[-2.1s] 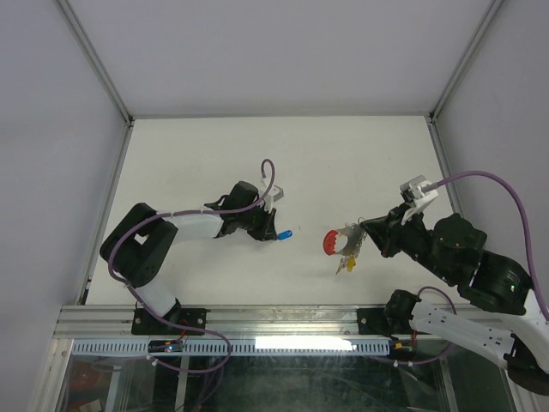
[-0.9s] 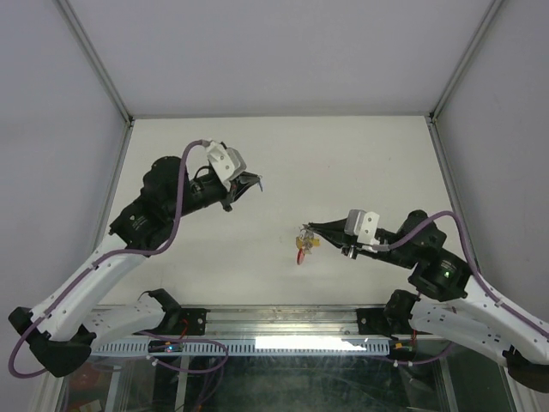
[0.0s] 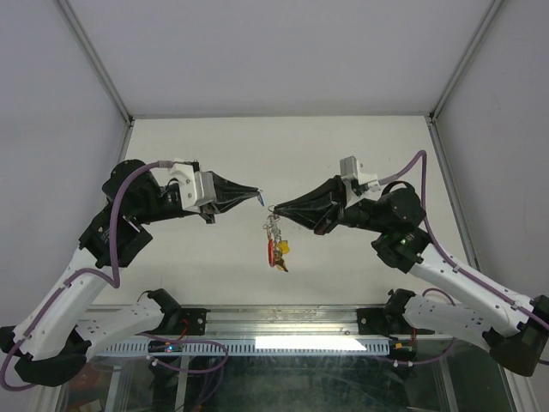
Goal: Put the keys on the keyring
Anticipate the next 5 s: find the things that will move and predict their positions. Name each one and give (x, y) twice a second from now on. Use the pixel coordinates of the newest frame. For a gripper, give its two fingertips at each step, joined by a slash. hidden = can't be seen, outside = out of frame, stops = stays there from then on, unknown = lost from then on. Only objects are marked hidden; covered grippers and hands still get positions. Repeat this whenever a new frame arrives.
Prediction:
key with blue tag: (260, 198) (262, 203) (264, 207) (266, 208) (266, 209) (266, 209) (268, 207) (268, 203) (271, 198) (272, 205) (272, 208)
keyring bunch with red and yellow tags: (275, 242) (270, 235) (271, 232) (272, 228) (271, 228) (273, 228) (275, 225) (276, 222) (278, 214) (276, 221) (276, 223)
robot's left gripper: (259, 191)/(260, 192) (260, 195)/(260, 197) (264, 200)/(264, 202) (264, 201)/(264, 203) (265, 202)/(265, 204) (265, 203)/(265, 205) (265, 202)/(266, 204) (266, 202)/(266, 204) (266, 205)/(266, 207) (261, 195)/(261, 204) (265, 192)/(266, 207)
robot's right gripper: (274, 208)/(274, 208) (273, 206)/(273, 206) (271, 203)/(271, 203) (272, 201)/(272, 201) (272, 199)/(272, 199) (272, 197)/(272, 197) (274, 193)/(274, 193) (276, 191)/(276, 191) (279, 183)/(279, 183) (277, 190)/(277, 190) (276, 195)/(276, 195)

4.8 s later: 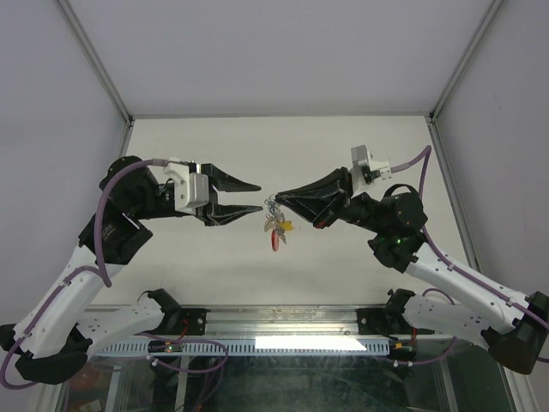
key with blue tag: (272, 209) (272, 206) (271, 204) (271, 202) (271, 200) (271, 197) (270, 195) (271, 198) (272, 204) (273, 209) (274, 209)
keyring bunch with red and yellow tags: (276, 223) (277, 222) (277, 221) (277, 219) (277, 216) (277, 213) (275, 209) (275, 213) (275, 218) stops
robot's left gripper: (262, 190)/(264, 206) (268, 198)/(269, 204) (269, 200)/(269, 201) (268, 194)/(268, 195) (268, 192)/(268, 193) (269, 191)/(269, 193) (269, 186)/(270, 200) (258, 179)/(261, 194) (266, 179)/(268, 193) (270, 187)/(270, 197) (274, 194)/(275, 195)
robot's right gripper: (276, 194)/(276, 194) (276, 195)/(276, 195) (275, 195)/(275, 195) (278, 187)/(278, 187) (280, 183)/(280, 183) (277, 178)/(277, 178) (275, 175)/(275, 175) (275, 185)/(275, 185) (276, 192)/(276, 192) stops

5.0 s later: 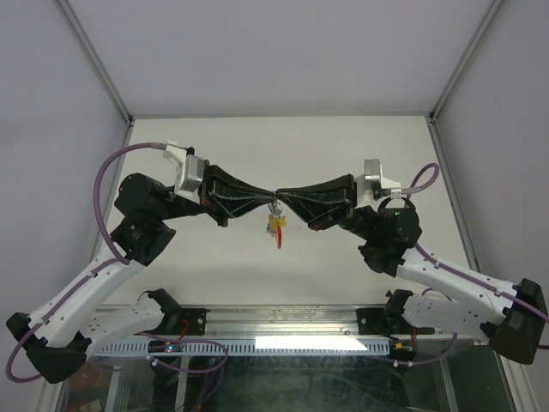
key with blue tag: (274, 209) (275, 211) (276, 214) (278, 223) (279, 232) (281, 234) (283, 235) (283, 232) stops
keyring bunch with red and yellow tags: (276, 222) (278, 223) (281, 226) (282, 234) (283, 242) stops
robot's left gripper: (274, 194)/(275, 195) (277, 197)/(277, 198) (278, 203)/(278, 204) (282, 222)/(282, 223) (282, 225)/(282, 226) (282, 225)/(282, 227) (274, 207)/(275, 225) (276, 206)/(276, 224) (280, 213)/(280, 226) (281, 220)/(281, 222) (281, 219)/(281, 220)
robot's right gripper: (277, 190)/(277, 190) (284, 200)/(286, 189) (291, 202)/(294, 186) (281, 221)/(283, 209) (284, 228)/(285, 218) (282, 225)/(282, 225) (287, 222)/(287, 222) stops

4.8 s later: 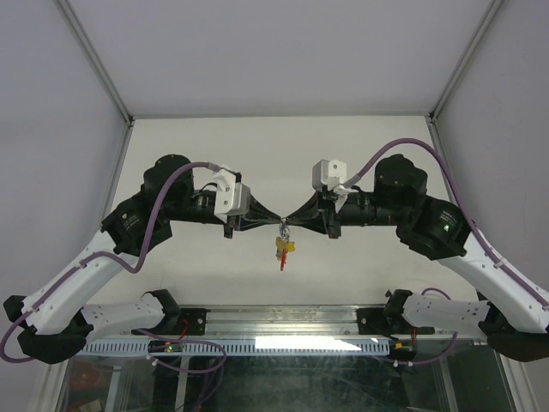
key with blue tag: (283, 231) (284, 227) (284, 222) (285, 217) (285, 213) (287, 204) (285, 216) (286, 217) (287, 219) (286, 220) (282, 223)
keyring bunch with red and yellow tags: (284, 245) (287, 241) (289, 236) (289, 231) (288, 228) (290, 220) (288, 230) (288, 230) (289, 234) stops
robot's left gripper: (281, 220)/(281, 221) (282, 218)/(282, 219) (284, 213)/(284, 215) (285, 210)/(285, 211) (284, 209)/(284, 210) (277, 203)/(278, 212) (281, 194)/(283, 207) (287, 201)/(287, 213) (288, 205)/(288, 210) (288, 208)/(288, 210) (284, 211)/(284, 212)
robot's right gripper: (286, 220)/(286, 220) (287, 215)/(287, 215) (289, 207)/(289, 207) (290, 200)/(290, 200) (290, 195)/(290, 195) (292, 193)/(292, 193) (289, 200)/(289, 200) (289, 202)/(289, 202) (288, 204)/(288, 204) (288, 205)/(288, 205) (298, 210)/(301, 196)

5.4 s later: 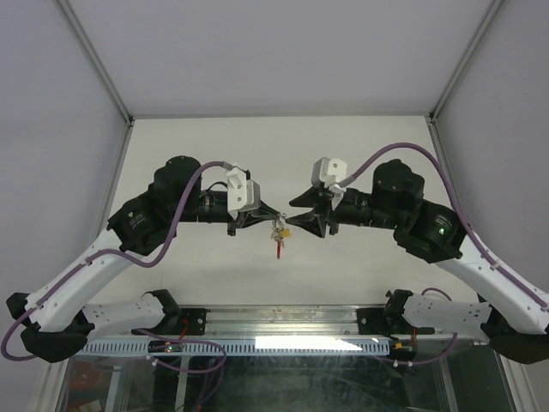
robot's left gripper: (279, 215)/(279, 216) (277, 218)/(277, 219) (277, 220)/(277, 221) (277, 221)/(277, 222) (278, 221)/(278, 223) (272, 213)/(272, 223) (275, 216)/(274, 226) (276, 218)/(276, 225) stops
robot's right gripper: (286, 219)/(289, 204) (282, 223)/(284, 209) (278, 222)/(279, 214) (278, 221)/(279, 217) (278, 221)/(278, 221) (280, 222)/(280, 222) (282, 221)/(282, 221) (281, 219)/(281, 219) (281, 218)/(281, 218) (282, 217)/(282, 217) (280, 211)/(280, 211)

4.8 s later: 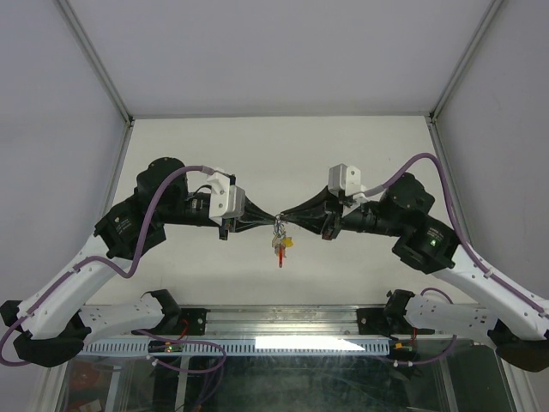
key with blue tag: (279, 228) (278, 225) (278, 221) (277, 218) (277, 217) (276, 217) (273, 218) (275, 218) (275, 220) stops
keyring bunch with red and yellow tags: (280, 241) (282, 237) (282, 235) (281, 233) (284, 231) (284, 229) (285, 229) (284, 230) (277, 232) stops
robot's left gripper: (277, 220)/(277, 222) (277, 219)/(277, 220) (277, 216)/(277, 218) (276, 213)/(277, 214) (277, 213)/(277, 214) (278, 213)/(278, 214) (277, 208)/(278, 217) (270, 203)/(271, 214) (274, 202)/(275, 215) (277, 208)/(278, 215) (278, 210)/(278, 212)
robot's right gripper: (281, 213)/(281, 213) (279, 209)/(279, 209) (278, 206)/(278, 206) (281, 201)/(281, 201) (281, 200)/(281, 200) (277, 200)/(277, 200) (278, 198)/(278, 198) (278, 203)/(278, 203) (278, 206)/(278, 206) stops

